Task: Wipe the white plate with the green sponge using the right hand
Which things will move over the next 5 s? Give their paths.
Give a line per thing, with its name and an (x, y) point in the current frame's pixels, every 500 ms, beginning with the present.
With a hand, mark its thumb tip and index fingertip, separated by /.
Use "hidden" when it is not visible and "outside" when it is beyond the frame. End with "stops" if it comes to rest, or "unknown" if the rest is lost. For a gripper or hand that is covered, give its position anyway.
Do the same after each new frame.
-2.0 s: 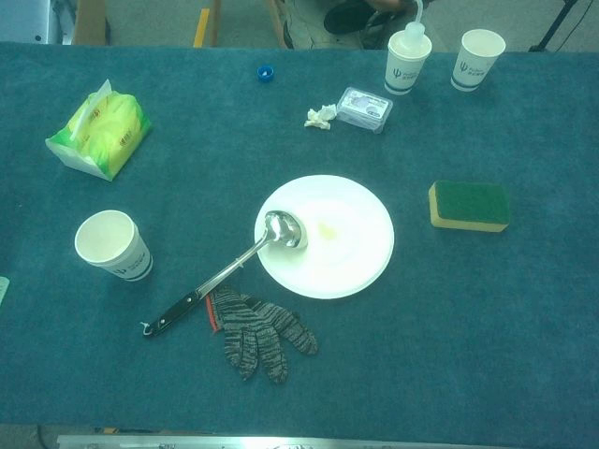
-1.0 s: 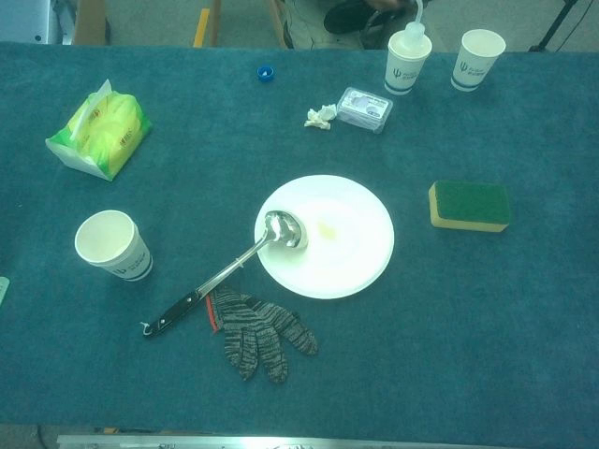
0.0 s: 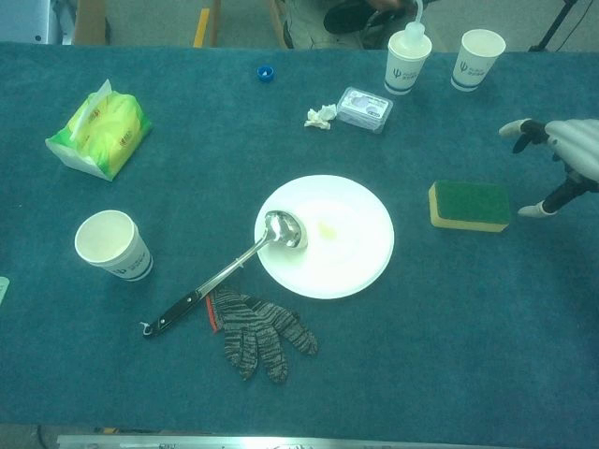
green and yellow sponge: (469, 206) (469, 206) (469, 206) (469, 205) (460, 195) (425, 169) (386, 177) (366, 199) (360, 205) (349, 211) (351, 203)
right robot hand: (519, 212)/(501, 132) (504, 233)/(481, 160) (500, 239)/(478, 181) (497, 235)/(478, 182) (483, 217)/(468, 172) (450, 188)/(430, 144) (414, 190)/(386, 150) (395, 205)/(361, 169) (389, 207)/(351, 173) (379, 212)/(337, 180) (381, 204)/(338, 173)

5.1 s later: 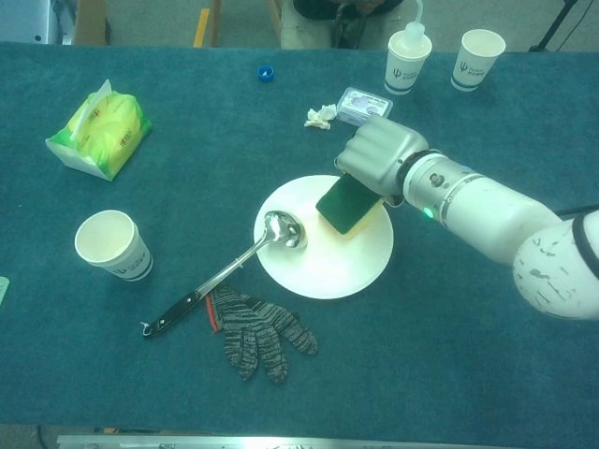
green and yellow sponge: (354, 199) (342, 214) (343, 216) (343, 209) (318, 215) (337, 216) (367, 200) (402, 187) (434, 190) (435, 196) (435, 196)
steel ladle with black handle: (225, 272) (225, 272) (217, 280) (215, 282) (209, 285) stops
right robot hand: (384, 200)/(341, 169) (372, 214)/(328, 184) (372, 217)/(329, 186) (373, 209)/(331, 178) (351, 214)/(309, 184) (370, 215)/(326, 186) (399, 201)/(357, 168) (435, 192)/(396, 155) (469, 200)/(428, 153) (504, 204)/(466, 118) (582, 170)/(585, 55)

